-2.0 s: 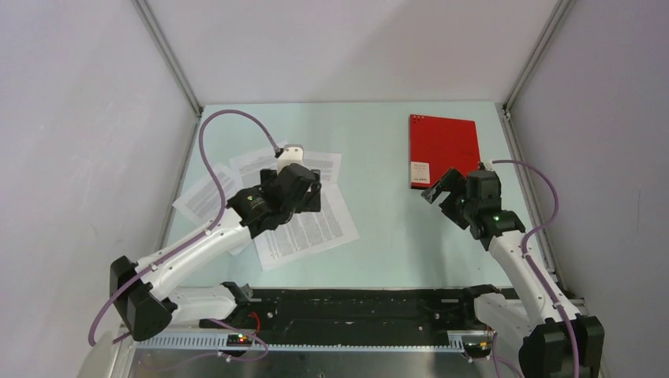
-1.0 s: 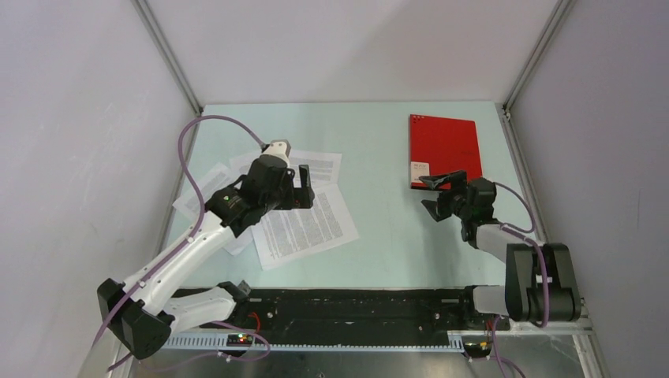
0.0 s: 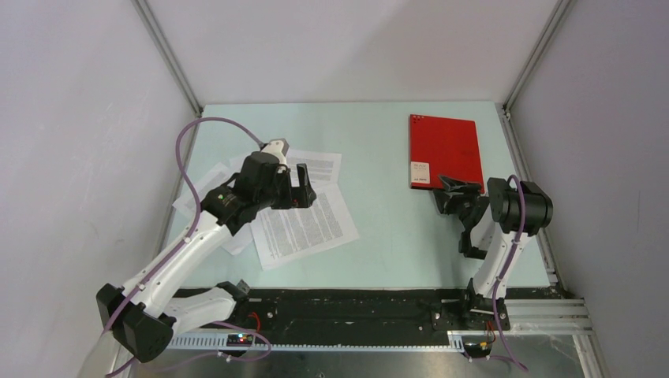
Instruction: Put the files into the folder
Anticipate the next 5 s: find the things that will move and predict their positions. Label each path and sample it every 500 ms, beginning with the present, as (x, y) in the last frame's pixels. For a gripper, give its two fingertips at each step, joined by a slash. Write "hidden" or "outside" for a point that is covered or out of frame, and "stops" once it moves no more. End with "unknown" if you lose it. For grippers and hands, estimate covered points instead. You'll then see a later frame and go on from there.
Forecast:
red folder with black interior: (445, 152) (445, 152) (445, 152) (441, 153) (434, 154) (399, 195) (374, 209) (371, 210) (371, 210) (371, 211) (364, 225)
robot's left gripper: (285, 195)/(314, 194) (285, 191)/(314, 191) (282, 191)/(311, 190) (280, 188)/(309, 187) (273, 187)/(302, 179) (266, 190)/(295, 179) (255, 189)/(283, 178) (265, 190)/(294, 181) (265, 199)/(294, 190) (267, 200)/(295, 190) (289, 204)/(316, 192)
robot's right gripper: (440, 174)/(435, 187) (438, 175)/(434, 188) (437, 170)/(433, 183) (435, 175)/(434, 178) (423, 171)/(423, 171) (373, 230)/(380, 226) (333, 265)/(354, 242) (370, 198)/(388, 194) (373, 210)/(384, 207) (375, 213)/(378, 212) (368, 229)/(368, 229)

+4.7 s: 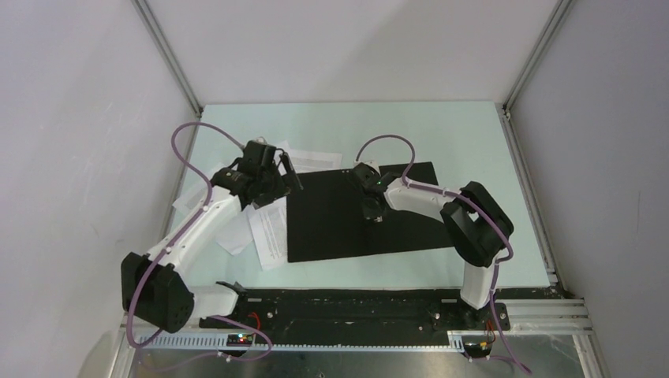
red folder with black interior: (370, 212) (359, 238) (354, 249) stops
robot's left gripper: (273, 199)/(300, 187) (303, 211)/(329, 200) (333, 223)/(347, 219) (353, 224)/(361, 222) (357, 225)/(358, 225) stops
robot's right gripper: (374, 215)/(374, 215) (363, 240)/(364, 240) (360, 235)/(373, 232) (369, 241)/(378, 240) (367, 244)/(373, 243) (365, 249)/(371, 248) (368, 248)/(374, 247) (368, 248)/(374, 247) (366, 248)/(370, 247) stops

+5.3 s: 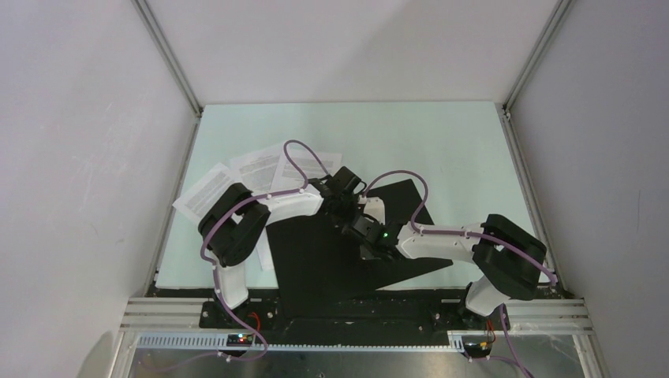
robot's left gripper: (355, 227)/(355, 227) (357, 226)/(357, 226) (357, 225)/(357, 225) (358, 223)/(358, 223) (359, 222)/(359, 222) (360, 221)/(360, 221) (355, 217)/(356, 216) (339, 190)/(346, 189) (302, 200)/(310, 198) (294, 198)/(301, 196) (294, 198)/(301, 196)
robot's right gripper: (369, 249)/(369, 249) (372, 247)/(372, 247) (373, 248)/(373, 248) (375, 245)/(375, 245) (377, 243)/(378, 243) (372, 236)/(374, 236) (368, 226)/(380, 225) (362, 231)/(376, 228) (360, 238)/(371, 234) (356, 227)/(366, 223) (361, 228)/(363, 228)

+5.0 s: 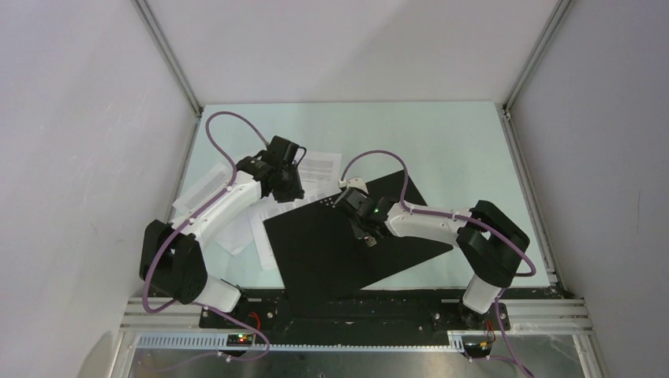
red folder with black interior: (354, 240) (392, 223) (426, 212) (446, 216) (458, 216) (454, 205) (432, 209) (434, 215) stops
robot's left gripper: (294, 198)/(301, 196) (294, 198)/(301, 196) (291, 198)/(297, 196) (288, 195)/(295, 193) (288, 211)/(295, 208) (289, 217)/(295, 214) (286, 219)/(294, 215) (267, 197)/(289, 188) (264, 191)/(291, 188) (266, 194)/(292, 191) (268, 205)/(292, 201)
robot's right gripper: (362, 229)/(363, 228) (397, 209)/(399, 209) (438, 203)/(440, 203) (451, 207)/(452, 207) (460, 205)/(461, 204) (450, 192)/(452, 191) (440, 200)/(441, 200) (419, 212)/(446, 208) (326, 231)/(352, 228) (313, 247)/(338, 249) (306, 232)/(328, 237)

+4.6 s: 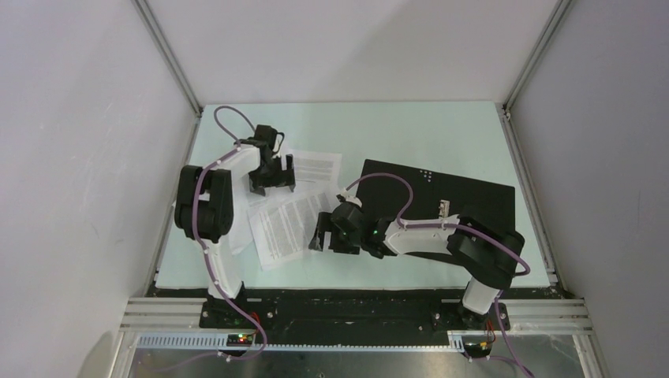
printed paper sheet: (303, 226) (298, 210) (293, 195) (292, 187) (301, 193) (307, 192) (303, 192) (296, 190) (289, 187) stops
printed paper sheet: (306, 194) (304, 193) (302, 193) (301, 192) (301, 192) (301, 192) (301, 192) (295, 190) (288, 187) stops
printed paper sheet: (227, 209) (227, 209) (227, 209) (227, 209) (227, 209) (227, 209) (227, 209) (245, 197) (262, 184) stops
robot's left gripper: (267, 194)/(292, 191) (268, 208)/(290, 204) (272, 211)/(281, 208) (266, 180)/(272, 175) (256, 205)/(278, 188) (206, 225)/(223, 202) (208, 239)/(221, 214) (219, 221)/(232, 197) (237, 204)/(258, 187) (242, 206)/(265, 192) (252, 222)/(273, 204)
robot's right gripper: (311, 246)/(335, 248) (304, 227)/(326, 234) (311, 214)/(333, 221) (319, 199)/(341, 207) (315, 179)/(338, 184) (317, 174)/(339, 179) (311, 175)/(333, 179) (309, 176)/(330, 179) (300, 169)/(321, 173) (291, 172)/(313, 175) (295, 178)/(316, 180)

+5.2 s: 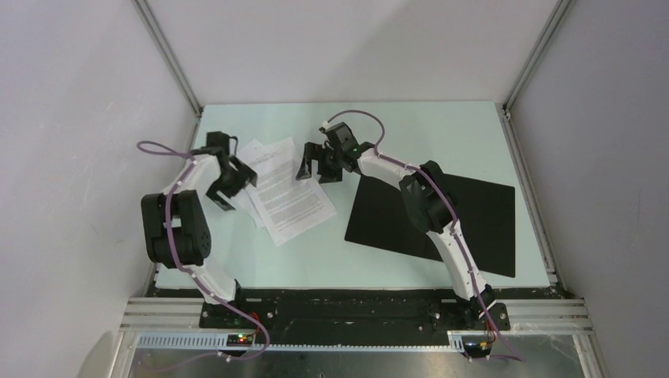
printed paper sheet: (286, 190) (286, 190) (286, 190) (289, 192) (303, 205) (315, 221) (318, 231) stops
printed paper sheet: (286, 190) (286, 190) (286, 190) (289, 192) (301, 202) (310, 213) (313, 221) stops
printed paper sheet: (274, 184) (274, 184) (274, 184) (276, 185) (288, 195) (299, 207) (301, 215) (301, 215) (301, 215) (303, 214) (306, 213)
printed paper sheet: (262, 185) (262, 185) (262, 185) (265, 185) (282, 195) (298, 207) (300, 215) (300, 215) (300, 215) (302, 214) (305, 213)
robot's left gripper: (235, 207)/(254, 187) (211, 176)/(225, 155) (213, 162)/(222, 139) (228, 161)/(234, 138) (248, 166)/(258, 144) (275, 173)/(292, 154) (256, 167)/(278, 150) (258, 228)/(281, 209) (262, 233)/(284, 214) (273, 236)/(295, 219) (283, 229)/(297, 218)
robot's right gripper: (299, 178)/(320, 181) (307, 159)/(325, 168) (306, 156)/(324, 166) (307, 157)/(324, 167) (310, 161)/(328, 170) (308, 177)/(328, 185) (318, 177)/(339, 182) (336, 211)/(361, 211) (329, 208)/(353, 203) (314, 207)/(337, 202) (311, 203)/(332, 204)

